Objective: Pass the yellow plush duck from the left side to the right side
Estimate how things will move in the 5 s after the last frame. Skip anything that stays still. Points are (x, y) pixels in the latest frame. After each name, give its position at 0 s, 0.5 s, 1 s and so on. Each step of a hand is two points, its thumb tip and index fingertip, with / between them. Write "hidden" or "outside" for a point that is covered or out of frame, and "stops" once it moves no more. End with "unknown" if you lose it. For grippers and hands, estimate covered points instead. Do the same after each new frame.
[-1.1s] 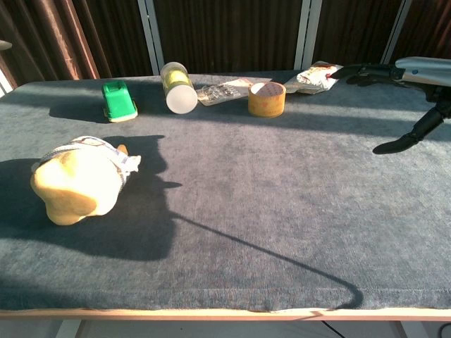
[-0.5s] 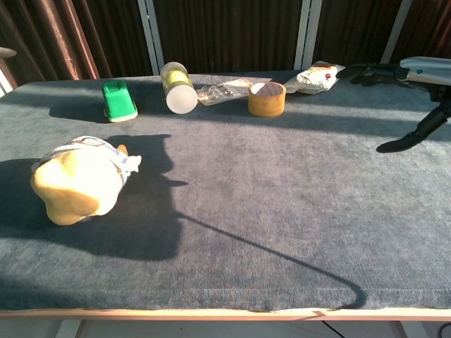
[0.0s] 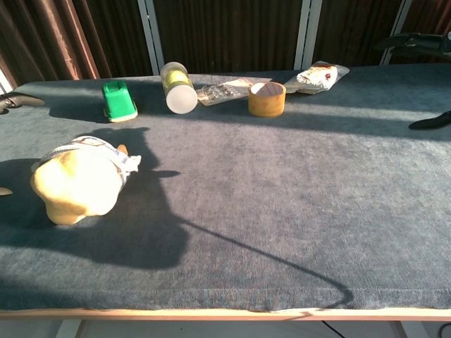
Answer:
yellow plush duck: (82, 180) (82, 180) (80, 180) (89, 184) (89, 172) (121, 141) (175, 133) (200, 167) (193, 194) (195, 190) (195, 190)
left robot hand: (13, 192)/(45, 103) (46, 203)/(80, 117) (65, 210)/(98, 130) (85, 207)/(107, 149) (91, 184)/(101, 137) (124, 152)/(132, 102) (183, 145)/(192, 92) (206, 165)/(219, 99) (156, 158)/(175, 71) (62, 148)/(89, 66) outside
right robot hand: (409, 127)/(373, 47) outside outside outside outside outside outside outside outside outside (420, 149)/(372, 51)

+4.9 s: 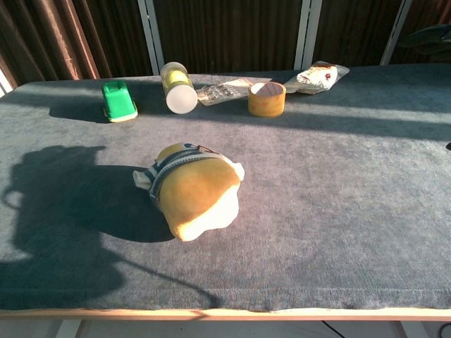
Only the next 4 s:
yellow plush duck: (195, 190) (195, 190) (195, 190) (192, 191) (210, 161) (279, 140) (358, 158) (394, 162) (393, 165)
right robot hand: (446, 146)/(398, 44) (316, 160)/(270, 77) (240, 186)/(197, 119) (216, 204)/(181, 145) (227, 174)/(203, 122) (300, 155)/(271, 95) (391, 176)/(348, 106) outside outside

